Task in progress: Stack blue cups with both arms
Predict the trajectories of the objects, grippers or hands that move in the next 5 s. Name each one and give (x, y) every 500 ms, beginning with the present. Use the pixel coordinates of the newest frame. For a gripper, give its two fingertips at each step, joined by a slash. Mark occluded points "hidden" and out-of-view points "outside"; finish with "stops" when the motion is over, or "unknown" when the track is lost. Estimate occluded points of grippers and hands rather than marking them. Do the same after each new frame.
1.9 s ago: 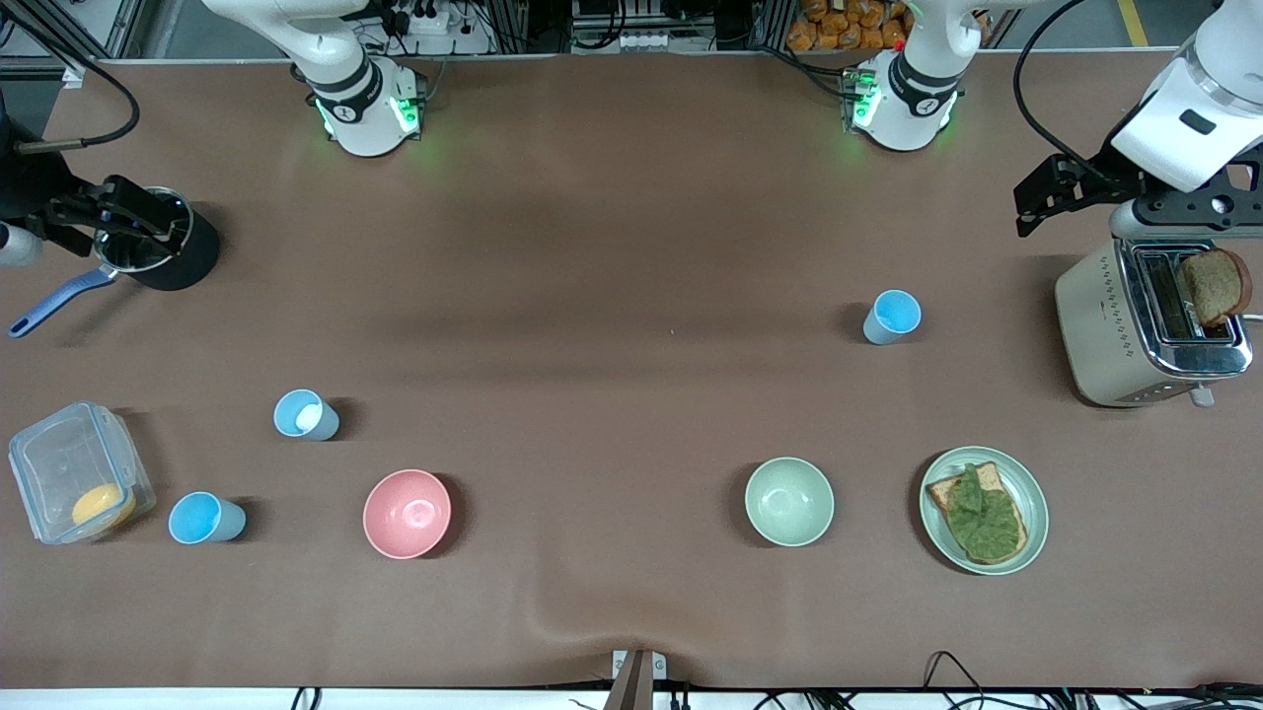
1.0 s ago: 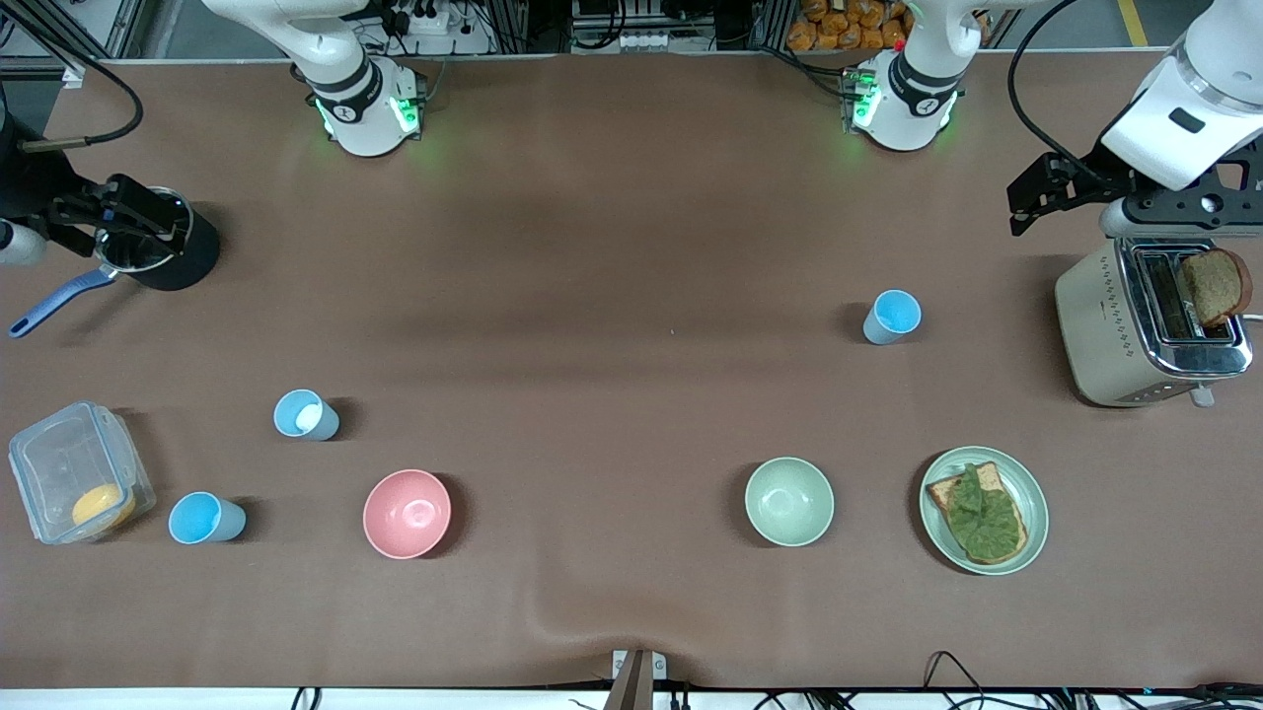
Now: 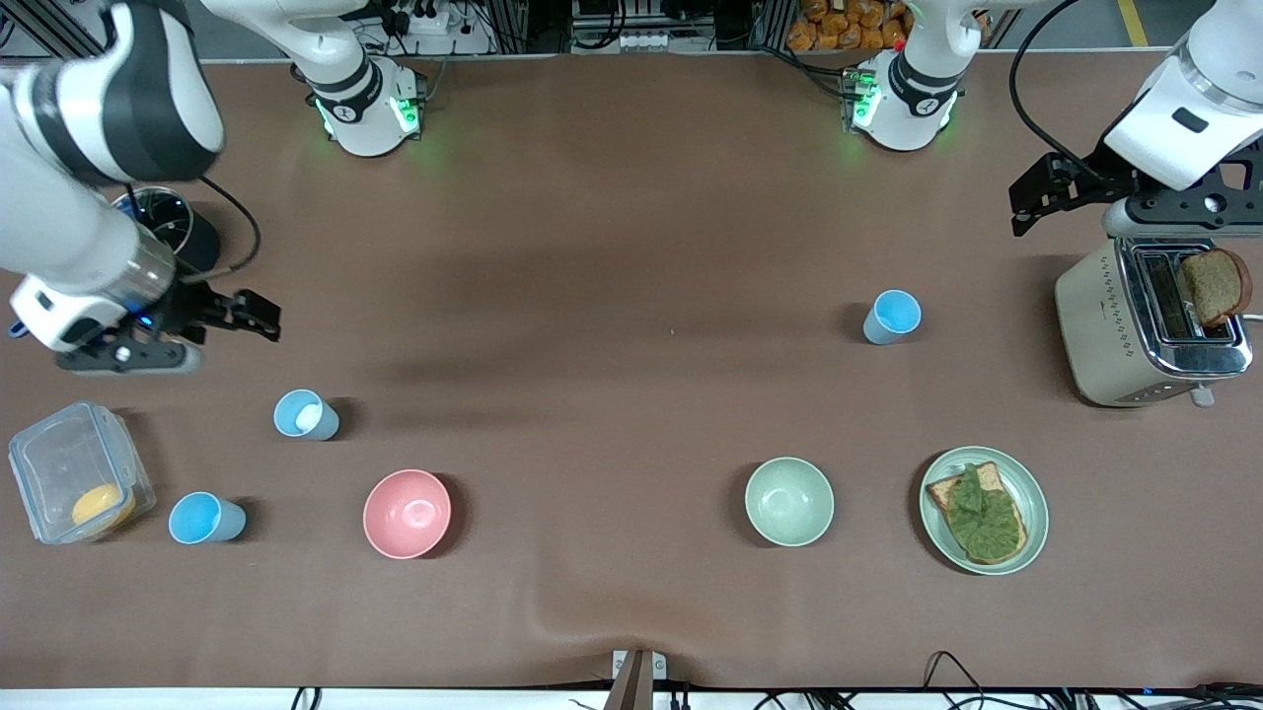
blue cup with pale interior: (306, 414) (306, 414) (306, 414) (306, 414) (309, 421) (338, 409) (504, 381) (617, 358) (645, 343) stops
robot's right gripper: (202, 335)/(271, 333) (257, 383)/(317, 381) (271, 404)/(327, 403) (290, 416)/(333, 417) (316, 423)/(319, 423) (326, 399)/(328, 399) (516, 377)/(518, 377) (624, 359)/(625, 359) (660, 345)/(662, 345) (642, 354)/(676, 353) (584, 321)/(645, 328)

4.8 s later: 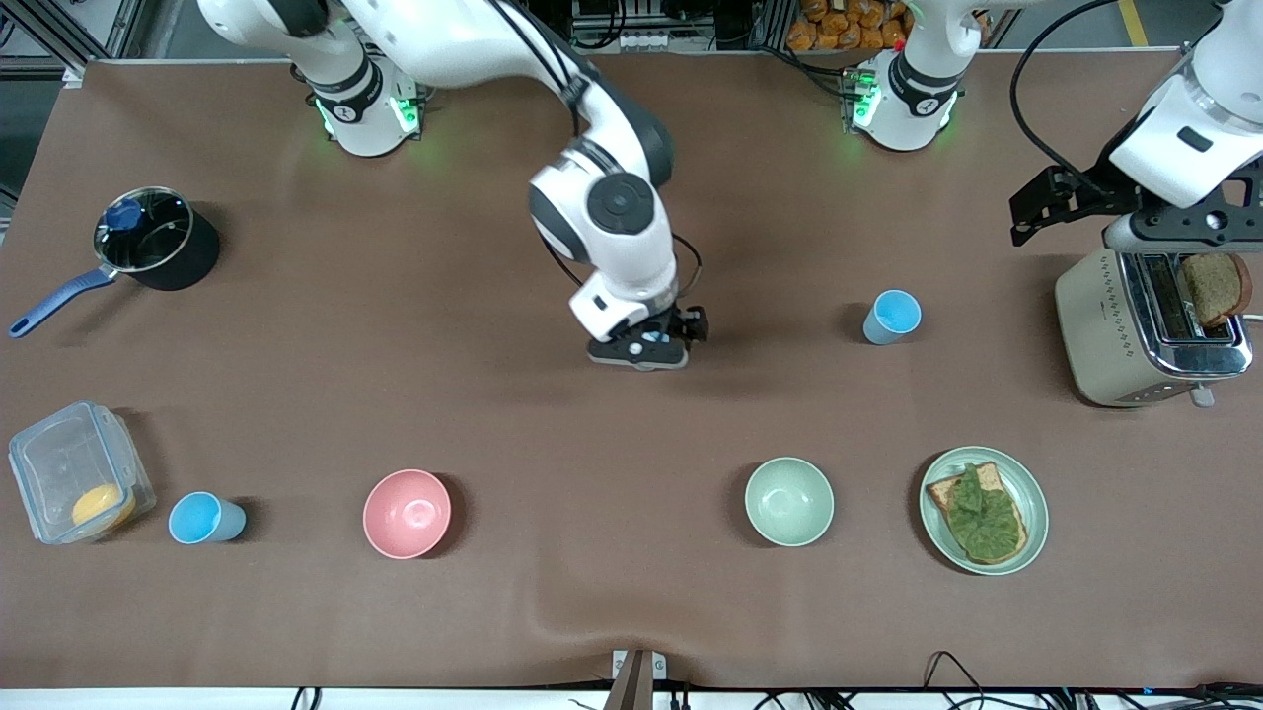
robot's left gripper: (1017, 240)/(1101, 241) (1001, 259)/(1082, 261) (1001, 265)/(1080, 266) (988, 287)/(1066, 289) (928, 362)/(993, 364) (880, 352)/(941, 359) (862, 331)/(920, 339) (852, 321)/(907, 328) (851, 313)/(904, 319) (854, 318)/(885, 322) (871, 323)/(873, 323)
robot's right gripper: (627, 341)/(684, 346) (434, 312)/(503, 320) (266, 343)/(340, 338) (228, 344)/(303, 335) (198, 339)/(272, 334) (134, 317)/(210, 315) (138, 315)/(214, 312) (137, 310)/(213, 307) (105, 295)/(183, 293) (73, 280)/(153, 282) (59, 267)/(140, 272)

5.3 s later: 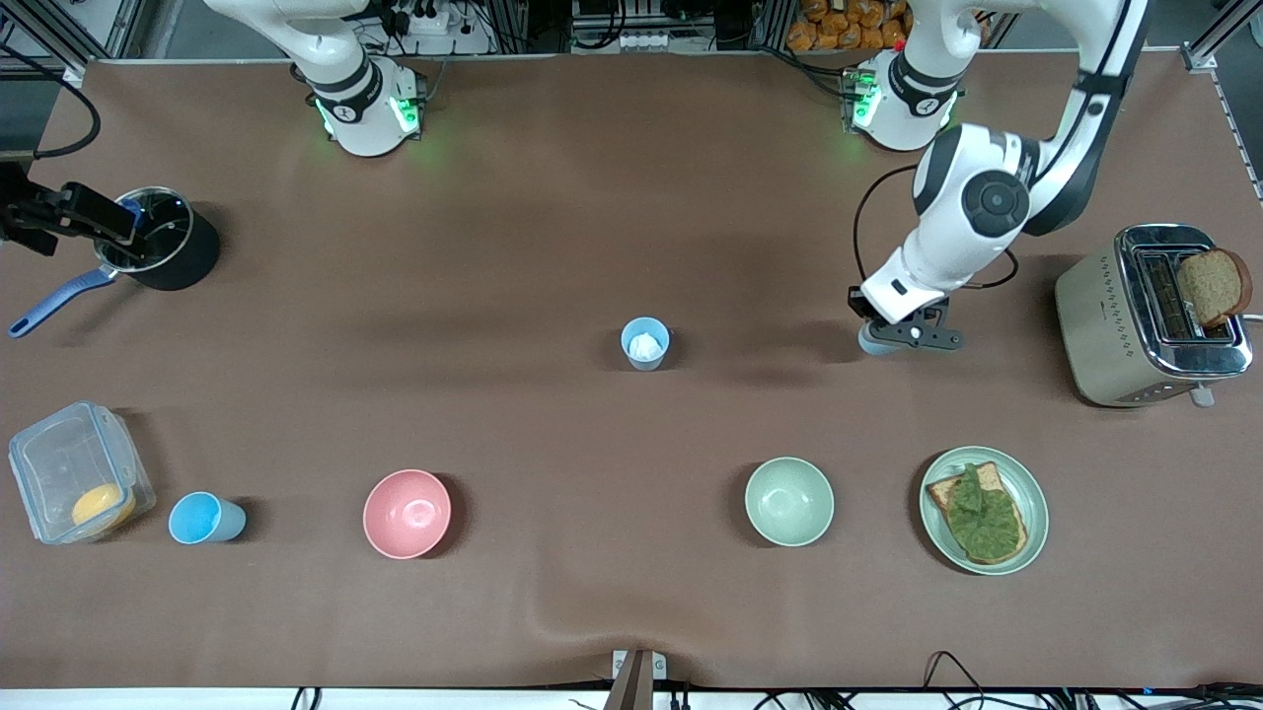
bright blue cup: (886, 329) (806, 310) (742, 312) (685, 322) (651, 327) stops
robot's left gripper: (869, 323)/(871, 323) (788, 293)/(790, 294) (712, 305)/(715, 305) (653, 317)/(656, 317) (634, 318)/(636, 318) (630, 327)/(632, 327) (627, 330)/(629, 330) (615, 329)/(640, 330) (614, 334)/(674, 338) (817, 333)/(884, 337) (977, 262)/(1054, 264)

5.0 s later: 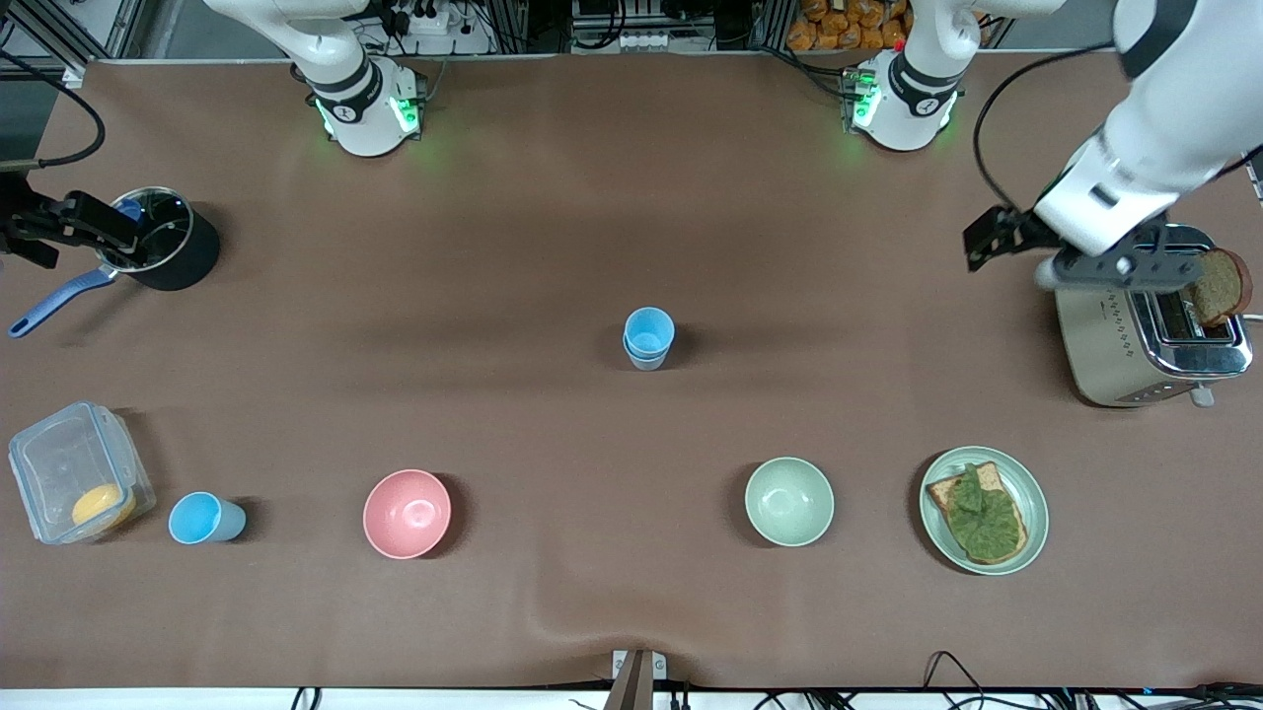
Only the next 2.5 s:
robot's left gripper: (974, 266)/(1050, 268) (1048, 208)/(1126, 206) (1070, 195)/(1151, 188) (1088, 182)/(1171, 171) (1073, 236)/(1154, 226) (1055, 253)/(1137, 245)

